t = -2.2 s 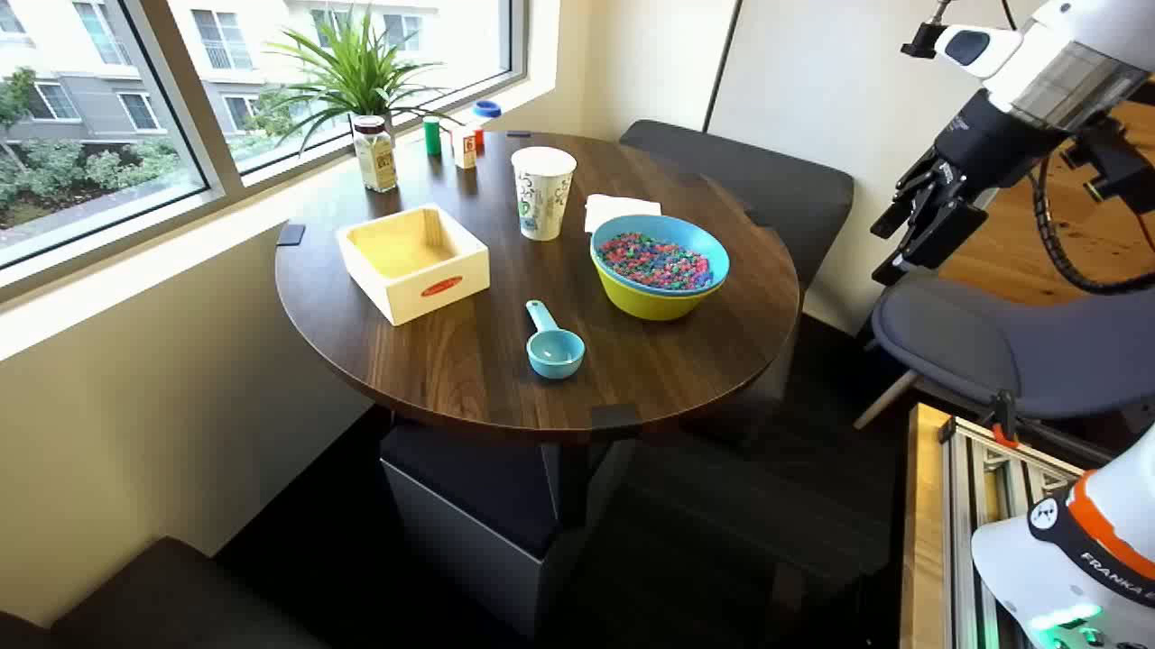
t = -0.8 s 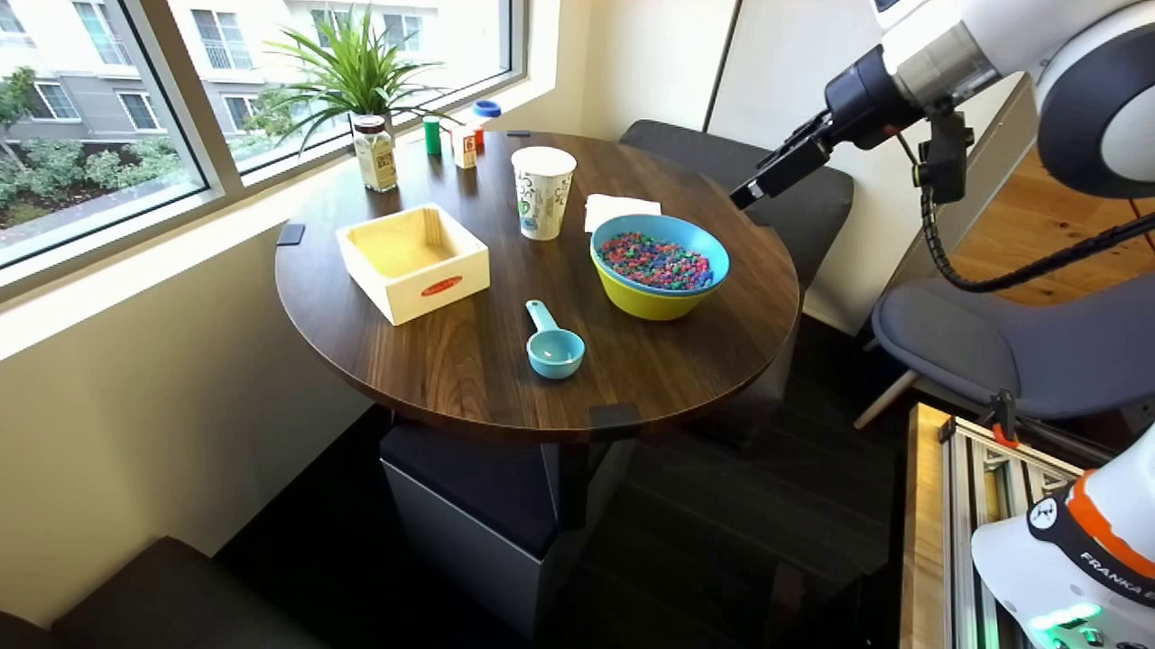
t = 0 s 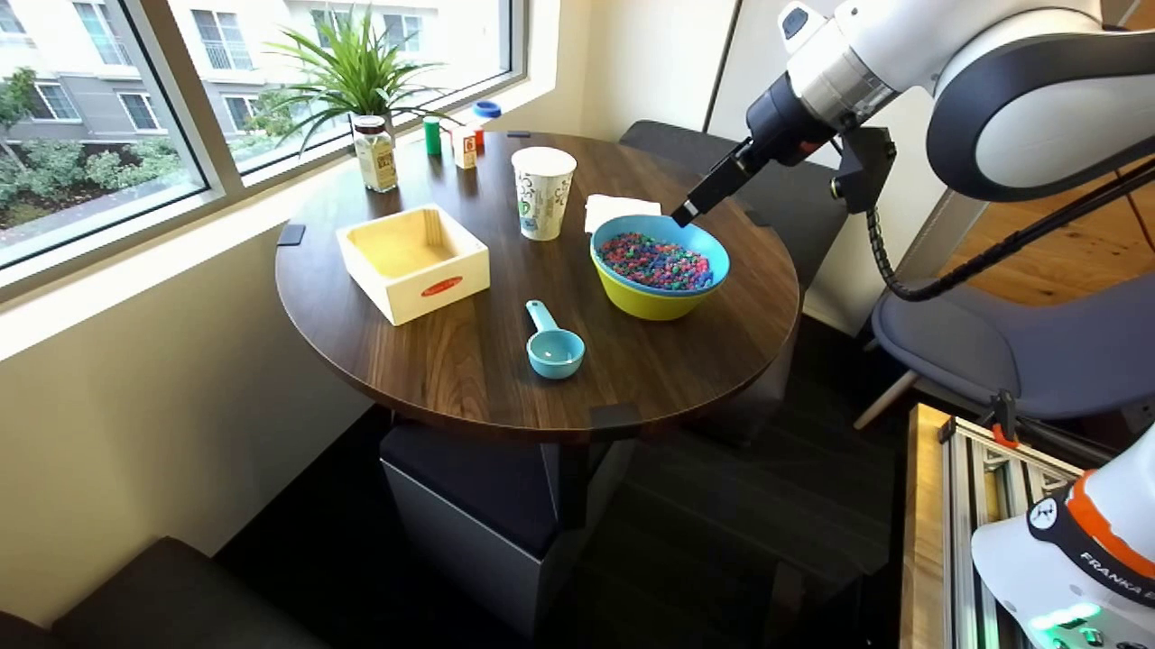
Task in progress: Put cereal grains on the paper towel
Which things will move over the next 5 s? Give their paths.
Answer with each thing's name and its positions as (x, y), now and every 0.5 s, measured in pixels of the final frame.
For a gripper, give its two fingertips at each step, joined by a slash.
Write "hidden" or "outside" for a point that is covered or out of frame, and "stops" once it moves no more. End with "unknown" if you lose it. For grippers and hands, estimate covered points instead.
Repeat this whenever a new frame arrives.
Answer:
pinch of colorful cereal grains: (623, 263) (623, 263) (623, 263) (623, 263) (623, 262) (625, 253) (631, 234) (649, 219) (662, 208) (655, 210) (649, 210)
gripper: (709, 192)/(679, 220) (697, 214)/(667, 243) (674, 227)/(644, 255) (652, 239)/(624, 265) (635, 254)/(625, 263) (630, 250)/(627, 254) (633, 225)/(630, 228) (657, 195)/(653, 197) (667, 210)/(663, 213) (659, 207)/(656, 209) (650, 217)/(646, 219)

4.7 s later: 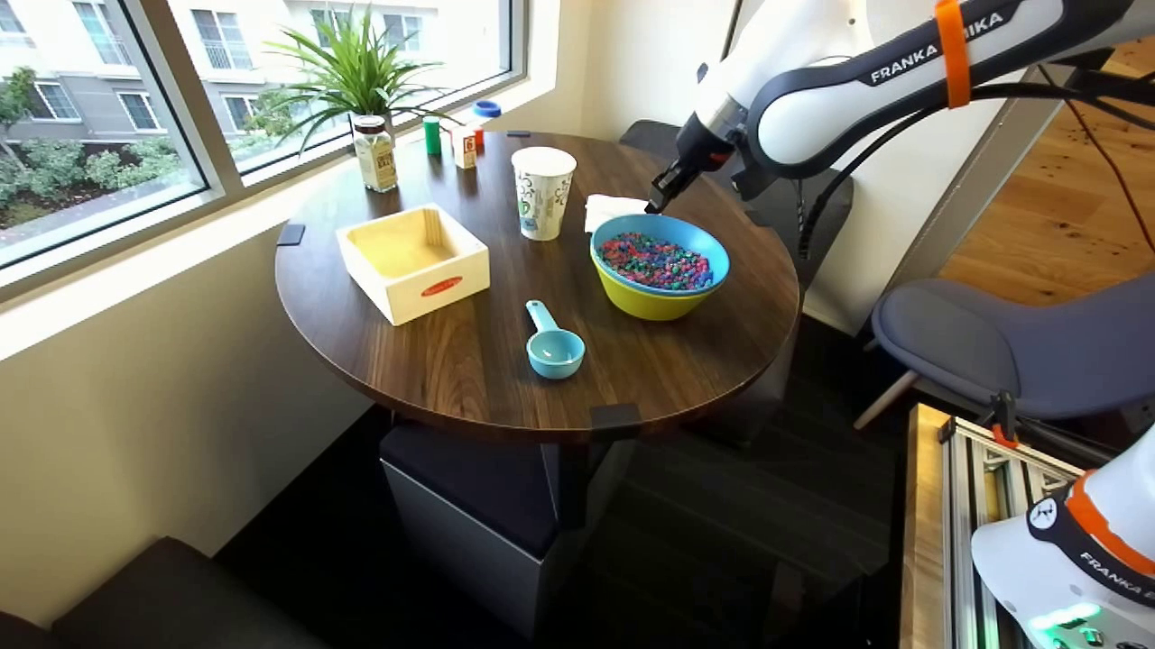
white plastic spoon: (628, 206) (628, 206) (628, 206) (628, 206) (628, 206) (628, 206) (628, 206) (629, 206) (630, 207) (627, 188) (624, 174)
pinch of colorful cereal grains: (652, 211) (648, 209) (648, 210) (648, 211) (648, 211) (648, 211) (648, 211) hidden hidden hidden (646, 187)
gripper: (655, 210)/(651, 213) (648, 218)/(644, 220) (650, 213)/(636, 224) (654, 197)/(629, 217) (653, 184)/(623, 204) (640, 191)/(610, 211) (624, 203)/(604, 217) (614, 213)/(610, 216) (613, 211)/(609, 214) (610, 183)/(606, 185) (609, 157)/(603, 159)

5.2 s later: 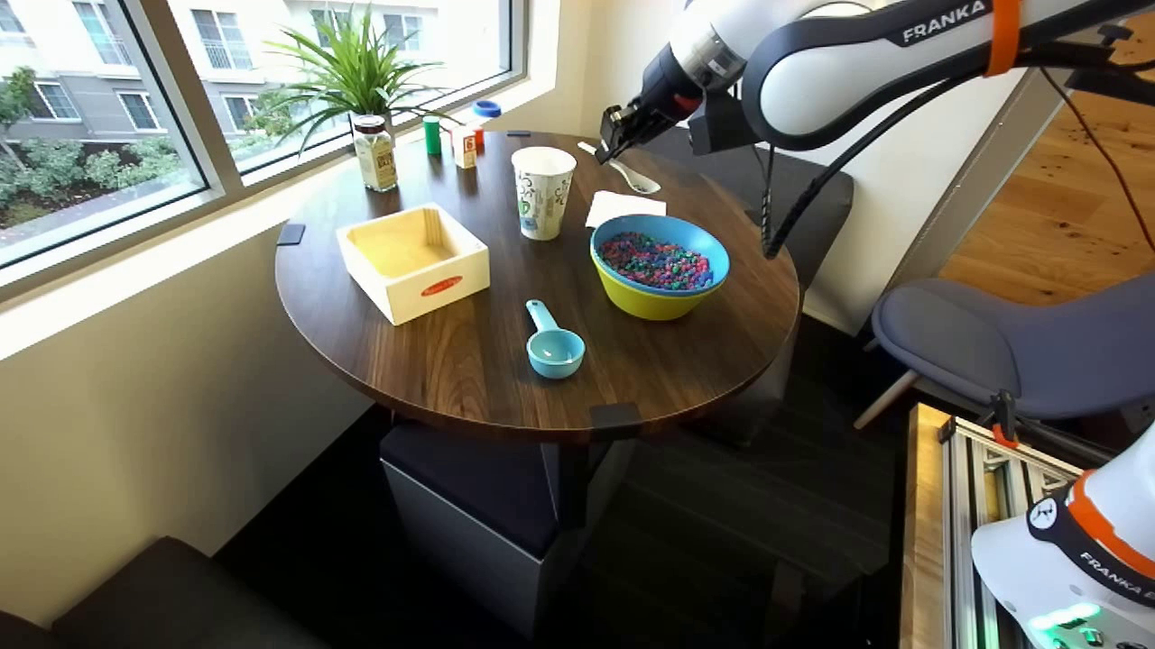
white plastic spoon: (623, 169) (610, 175) (605, 171) (660, 175) (681, 153) (668, 155) (647, 155) (642, 157) (633, 151) (630, 150) (637, 143)
pinch of colorful cereal grains: (646, 187) (639, 199) (635, 202) (691, 200) (704, 177) (690, 182) (669, 188) (666, 193) (661, 193) hidden hidden
gripper: (607, 158)/(602, 159) (591, 161)/(585, 162) (583, 156)/(578, 157) (640, 162)/(636, 166) (663, 133)/(659, 137) (649, 136)/(643, 140) (628, 137)/(622, 141) (624, 138)/(618, 144) stops

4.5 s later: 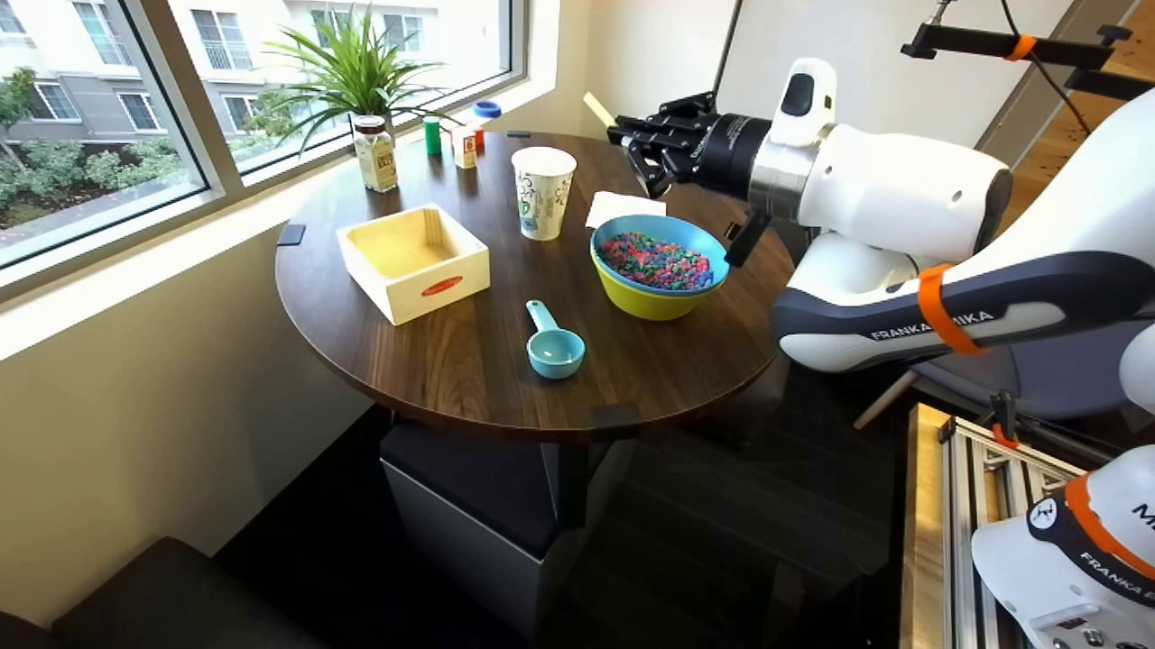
white plastic spoon: (630, 150) (638, 143) (645, 135) (654, 131) (666, 138) (671, 139) (680, 156) (690, 177) (697, 202) (694, 223) (687, 229)
gripper: (615, 129)/(609, 137) (620, 129)/(614, 136) (629, 119)/(623, 123) (639, 112)/(633, 114) (653, 122)/(647, 124) (654, 123)/(649, 125) (661, 128)/(655, 130) (669, 155)/(664, 157) (688, 187)/(683, 188) (685, 220)/(679, 222) (680, 206)/(655, 211)

